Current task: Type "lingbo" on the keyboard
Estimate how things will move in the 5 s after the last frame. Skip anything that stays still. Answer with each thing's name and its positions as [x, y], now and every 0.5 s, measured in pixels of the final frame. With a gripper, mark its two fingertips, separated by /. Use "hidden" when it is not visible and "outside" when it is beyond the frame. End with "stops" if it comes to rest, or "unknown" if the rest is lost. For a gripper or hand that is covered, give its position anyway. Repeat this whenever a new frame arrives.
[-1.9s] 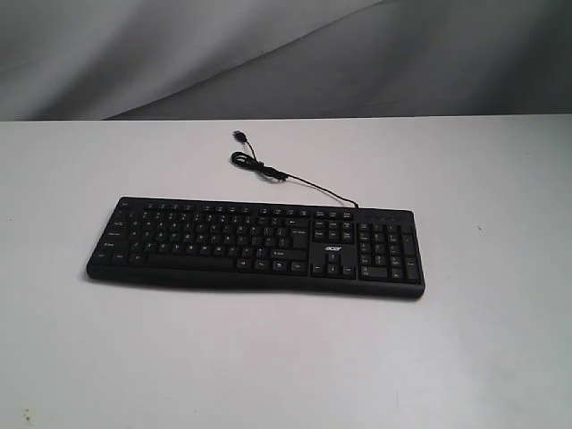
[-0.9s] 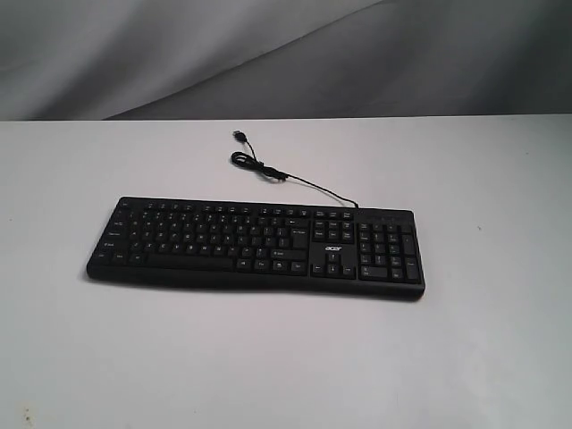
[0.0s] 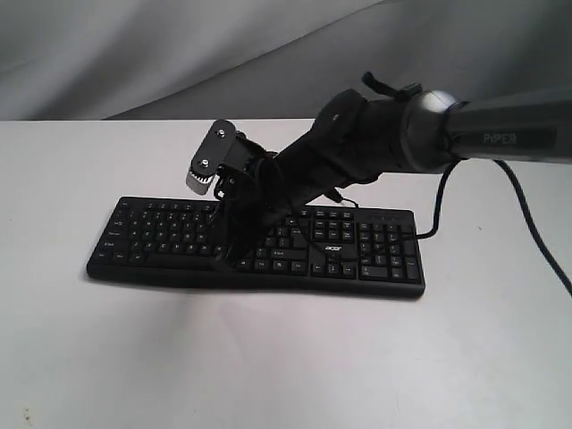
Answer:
robot's right gripper: [212, 229]/[212, 229] [220, 224]/[220, 224] [237, 236]/[237, 236] [236, 233]/[236, 233] [232, 224]/[232, 224] [220, 219]/[220, 219] [220, 219]/[220, 219] [222, 222]/[222, 222] [210, 217]/[210, 217] [195, 241]/[195, 241] [196, 239]/[196, 239]

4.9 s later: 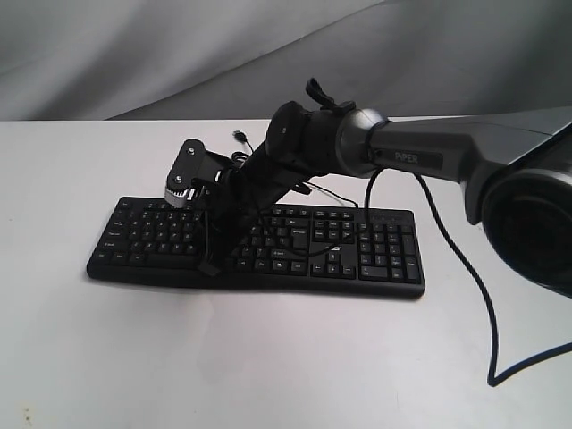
robot's right gripper: [196, 240]/[196, 240] [196, 241]/[196, 241] [194, 228]/[194, 228] [177, 226]/[177, 226] [179, 228]/[179, 228] [180, 230]/[180, 230] [177, 238]/[177, 238] [180, 241]/[180, 241] [186, 245]/[186, 245] [208, 207]/[208, 207] [233, 217]/[233, 217]

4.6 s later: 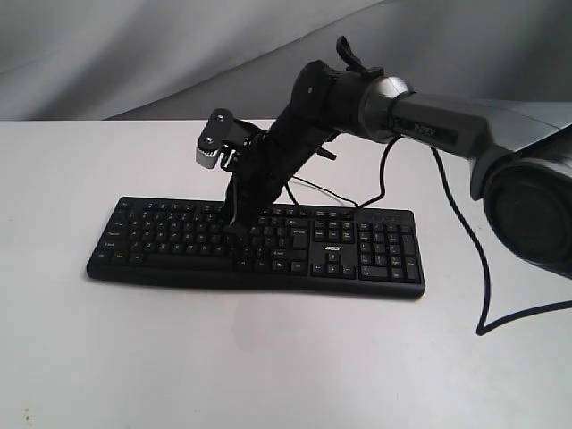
robot's right gripper: [222, 213]/[222, 213] [233, 217]/[233, 217] [231, 221]/[231, 221] [231, 224]/[231, 224] [231, 167]/[231, 167] outside outside outside outside outside outside

